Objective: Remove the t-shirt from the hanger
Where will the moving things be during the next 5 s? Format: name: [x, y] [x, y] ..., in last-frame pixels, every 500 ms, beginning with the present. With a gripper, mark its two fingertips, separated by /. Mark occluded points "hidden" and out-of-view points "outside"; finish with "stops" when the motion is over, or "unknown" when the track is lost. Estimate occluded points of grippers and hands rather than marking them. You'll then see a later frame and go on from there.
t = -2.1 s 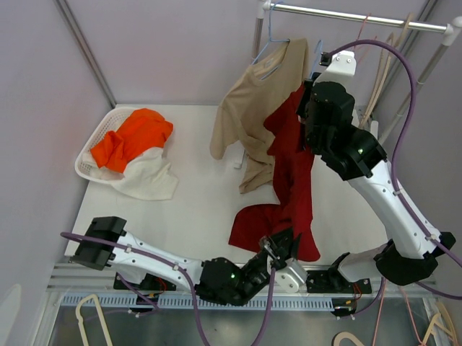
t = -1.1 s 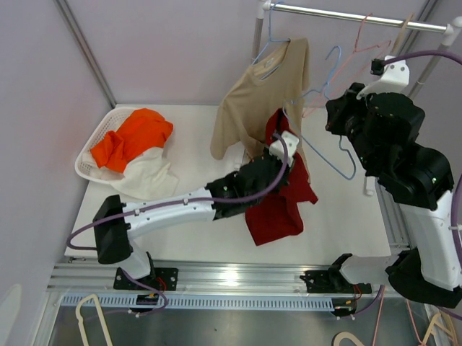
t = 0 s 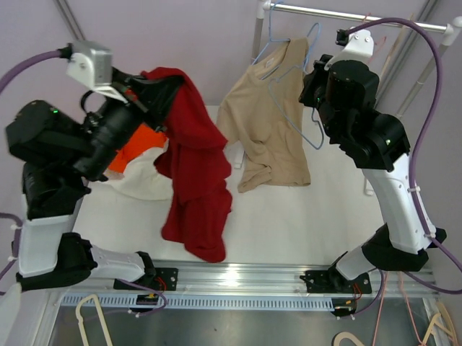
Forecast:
dark red t-shirt: [193, 163] [120, 123] [124, 110] [132, 134] [136, 145] [135, 146] [134, 147] [132, 147] stops
blue wire hanger: [299, 95] [330, 74] [326, 55] [323, 53] [324, 58] [327, 64] [330, 65] [336, 66] [331, 64] [337, 61] [335, 63]
pink wire hanger: [349, 63] [349, 65] [349, 63] [352, 56] [359, 60] [364, 66] [364, 66] [354, 68] [352, 66] stops
robot's left gripper: [180, 73]/[180, 73] [76, 15]/[76, 15] [79, 41]/[79, 41] [79, 96]/[79, 96] [106, 127]/[106, 127] [108, 135]/[121, 123] [114, 145]/[132, 128] [86, 97]/[112, 80] [148, 98]/[176, 97] [212, 103]/[235, 117] [232, 104]/[254, 120]
robot's right gripper: [308, 77]/[308, 77] [338, 58]/[338, 58] [331, 38]/[331, 38] [330, 26]/[330, 26] [321, 56]/[321, 56] [330, 54]/[330, 54] [334, 57]/[334, 57] [330, 53]/[344, 58] [314, 45]/[337, 52] [271, 50]/[291, 56] [260, 56]/[277, 62]

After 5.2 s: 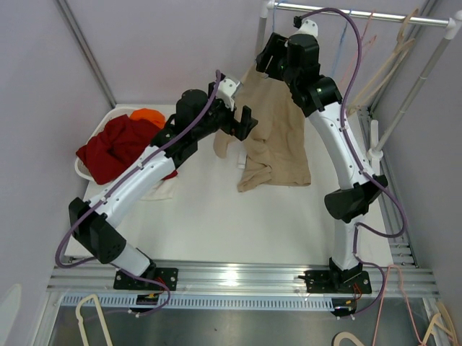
beige t-shirt: [269, 119] [270, 119] [274, 120] [277, 123] [280, 125] [282, 125] [283, 125] [284, 123] [289, 125] [290, 156] [288, 162]
blue wire hanger: [271, 55] [272, 54] [276, 53] [280, 52] [283, 53] [288, 52] [290, 53] [294, 57] [306, 64] [307, 94] [304, 94]
pink wire hanger: [351, 63] [351, 63] [354, 63] [356, 63] [357, 63] [356, 63] [353, 64] [351, 65] [354, 67] [357, 68] [361, 69]
wooden hanger: [381, 68] [381, 66] [382, 66] [384, 66] [384, 69] [386, 69] [386, 71] [387, 72] [390, 74] stops
robot's left gripper: [236, 106]/[257, 122] [250, 113]/[270, 131] [237, 102]/[259, 122] [232, 100]/[256, 119] [230, 99]/[254, 118] [230, 99]/[254, 118] [230, 99]/[254, 118] [226, 101]/[251, 120] [217, 102]/[243, 121] [229, 159]/[249, 188] [272, 194]/[291, 222]
robot's right gripper: [257, 59]/[274, 64] [258, 58]/[272, 62] [266, 57]/[267, 57] [272, 56]/[273, 56] [282, 51]/[285, 51] [288, 49]/[294, 50] [290, 51]/[290, 51] [292, 51]/[292, 51] [312, 51]/[312, 51] [306, 95]/[306, 95] [300, 94]/[300, 94]

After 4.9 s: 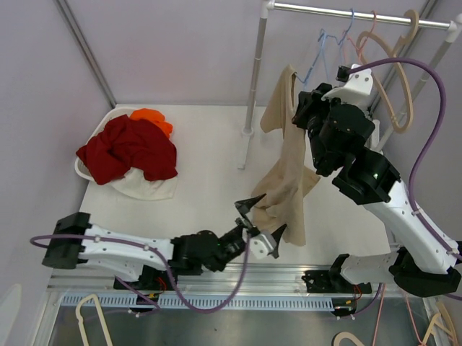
beige t-shirt: [289, 163] [286, 159] [287, 177] [285, 179] [282, 174] [273, 178] [263, 184] [189, 117] [142, 111] [135, 124] [143, 137]
blue wire hanger: [305, 94] [302, 93] [290, 92] [289, 89] [292, 84] [303, 84] [316, 84] [306, 69] [305, 57] [314, 55] [315, 72]
robot's left gripper: [266, 194]/[285, 223] [285, 178]/[294, 188] [296, 204]/[296, 204] [281, 216]/[281, 216] [281, 238]/[281, 238] [271, 173]/[271, 173] [252, 138]/[252, 138] [164, 15]/[164, 15] [98, 23]/[98, 23] [79, 57]/[79, 57] [105, 109]/[105, 109]
robot's right gripper: [303, 93]/[303, 93] [298, 92]/[298, 92] [293, 84]/[293, 84] [285, 80]/[285, 80] [295, 69]/[295, 69] [295, 85]/[295, 85] [319, 82]/[319, 82] [298, 48]/[298, 48] [304, 35]/[304, 35] [312, 41]/[312, 41] [316, 56]/[316, 56]

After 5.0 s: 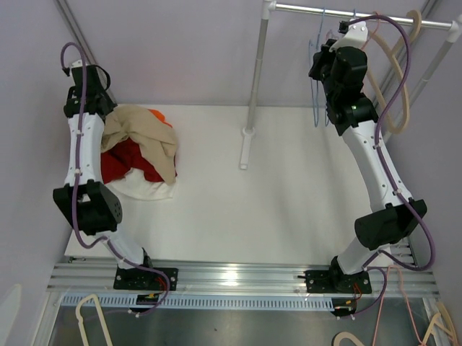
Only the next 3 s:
blue wire hanger: [335, 69] [344, 72] [344, 72] [352, 75] [351, 75] [342, 72] [345, 69]
blue wire hanger: [315, 72] [316, 76] [315, 62] [333, 73] [331, 72] [319, 72] [320, 68]
pink wire hanger: [361, 71] [361, 72] [364, 74] [371, 76] [367, 76] [364, 73] [367, 68]
wooden hanger: [391, 75] [397, 78] [397, 76] [410, 81] [410, 80] [404, 77] [407, 75]
robot's left gripper: [105, 109]/[105, 109] [134, 138]/[134, 138] [128, 138]/[136, 136] [113, 129]/[135, 123] [94, 108]/[121, 98] [105, 120]/[137, 113] [124, 162]/[153, 166]
robot's right gripper: [316, 56]/[316, 56] [318, 61]/[318, 62] [318, 65]/[324, 66] [315, 60]/[330, 63] [315, 58]/[331, 61] [288, 77]/[318, 76] [291, 144]/[318, 140]

